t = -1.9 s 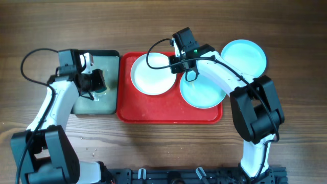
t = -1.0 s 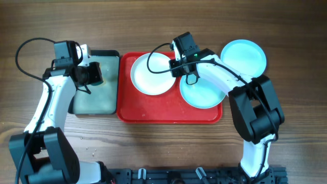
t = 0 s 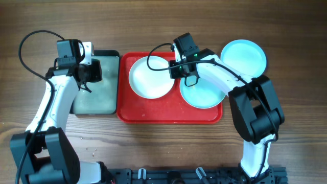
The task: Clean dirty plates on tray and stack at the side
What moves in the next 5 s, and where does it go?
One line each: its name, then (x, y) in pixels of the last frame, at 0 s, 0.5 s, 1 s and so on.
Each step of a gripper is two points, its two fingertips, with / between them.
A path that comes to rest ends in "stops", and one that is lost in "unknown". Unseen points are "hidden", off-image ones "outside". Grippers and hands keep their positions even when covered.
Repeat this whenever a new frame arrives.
green and yellow sponge: (95, 71) (92, 58) (101, 55) (126, 62) (134, 67) (134, 72) (135, 75) (137, 76) (138, 73) (135, 65) (137, 68)
robot's left gripper: (95, 71)/(96, 71) (97, 69)/(97, 69) (115, 53)/(115, 53) (137, 64)/(137, 64) (137, 67)/(137, 67) (136, 73)/(136, 73) (135, 75)/(135, 75) (142, 76)/(142, 76) (139, 69)/(139, 69) (137, 65)/(137, 65) (140, 68)/(140, 68)

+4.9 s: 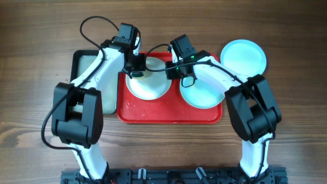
green and yellow sponge: (137, 67) (135, 69) (140, 68) (157, 69) (142, 72) (135, 79) (137, 84) (143, 86) (156, 86) (127, 71) (91, 69)
robot's left gripper: (139, 67)/(139, 67) (138, 69)/(138, 69) (143, 69)/(143, 69) (160, 72)/(160, 72) (143, 67)/(143, 67) (136, 80)/(136, 80) (140, 86)/(140, 86) (145, 88)/(145, 88) (160, 86)/(160, 86) (133, 62)/(133, 62) (87, 66)/(87, 66)
robot's right gripper: (170, 73)/(170, 73) (170, 73)/(170, 73) (171, 72)/(171, 72) (171, 72)/(171, 72) (168, 73)/(169, 73) (168, 73)/(168, 73) (168, 74)/(168, 74) (168, 74)/(168, 74) (168, 74)/(169, 74) (164, 76)/(169, 75) (165, 78)/(169, 78)

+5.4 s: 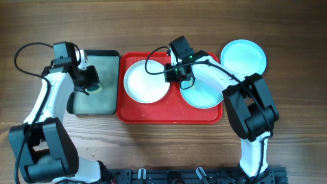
white plate: (147, 82) (143, 54) (112, 47) (94, 40) (86, 36) (88, 39) (121, 43) (174, 43) (223, 48) (242, 55) (243, 58)
green and yellow sponge: (92, 81) (88, 85) (87, 86) (87, 85) (88, 81) (89, 79) stops
robot's left gripper: (93, 80)/(93, 80) (87, 85)/(87, 85) (84, 89)/(84, 89) (84, 87)/(84, 87) (86, 78)/(86, 78) (87, 78)/(87, 78) stops
robot's right gripper: (168, 78)/(168, 78) (164, 48)/(164, 48) (128, 38)/(129, 38) (116, 23)/(116, 23) (100, 22)/(100, 22) (108, 34)/(109, 34) (137, 39)/(137, 39) (190, 43)/(190, 43) (250, 54)/(251, 54) (265, 65)/(266, 65) (255, 68)/(271, 77)

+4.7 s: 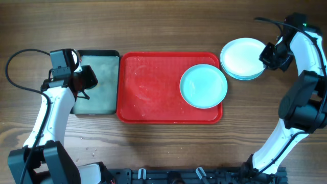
light blue plate: (203, 86) (203, 86) (203, 86) (203, 86) (203, 86) (203, 86) (202, 85) (187, 86) (163, 88) (163, 84) (165, 83)
robot's right gripper: (265, 67)/(265, 67) (249, 66)/(269, 78) (249, 69)/(253, 71) (224, 72)/(230, 73) (224, 75)/(228, 75) (224, 82)/(227, 82) (224, 82)/(226, 82) (221, 84)/(221, 84) (182, 84)/(182, 84) (186, 82)/(186, 82) (185, 77)/(194, 75)

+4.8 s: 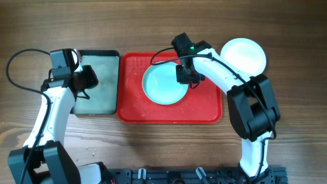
green and yellow sponge: (91, 78) (90, 65) (110, 60) (144, 61) (149, 65) (150, 67) (147, 70) (145, 77) (148, 82) (155, 80) (155, 71)
robot's left gripper: (90, 77)/(90, 77) (83, 67)/(83, 67) (134, 58)/(134, 58) (150, 60)/(150, 60) (151, 64)/(151, 64) (151, 65)/(151, 65) (147, 70)/(147, 70) (146, 78)/(147, 78) (147, 82)/(147, 82) (162, 85)/(162, 85) (157, 71)/(157, 71)
robot's right gripper: (187, 81)/(190, 80) (185, 67)/(197, 65) (190, 70)/(201, 69) (188, 79)/(194, 79) (187, 78)/(190, 78) (187, 81)/(188, 81) (181, 83)/(181, 83) stops

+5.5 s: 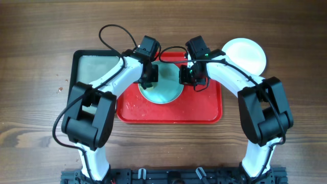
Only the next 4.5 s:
green and yellow sponge: (149, 79) (150, 76) (148, 75) (146, 74) (145, 75) (133, 70) (121, 66) (102, 70) (92, 76) (91, 77)
robot's left gripper: (148, 78)/(148, 78) (153, 77)/(153, 77) (171, 82)/(171, 82) (163, 80)/(163, 80) (145, 74)/(145, 74) (155, 89)/(155, 89) (151, 73)/(151, 73) (91, 65)/(91, 65) (89, 75)/(102, 75) (38, 30)/(68, 22)

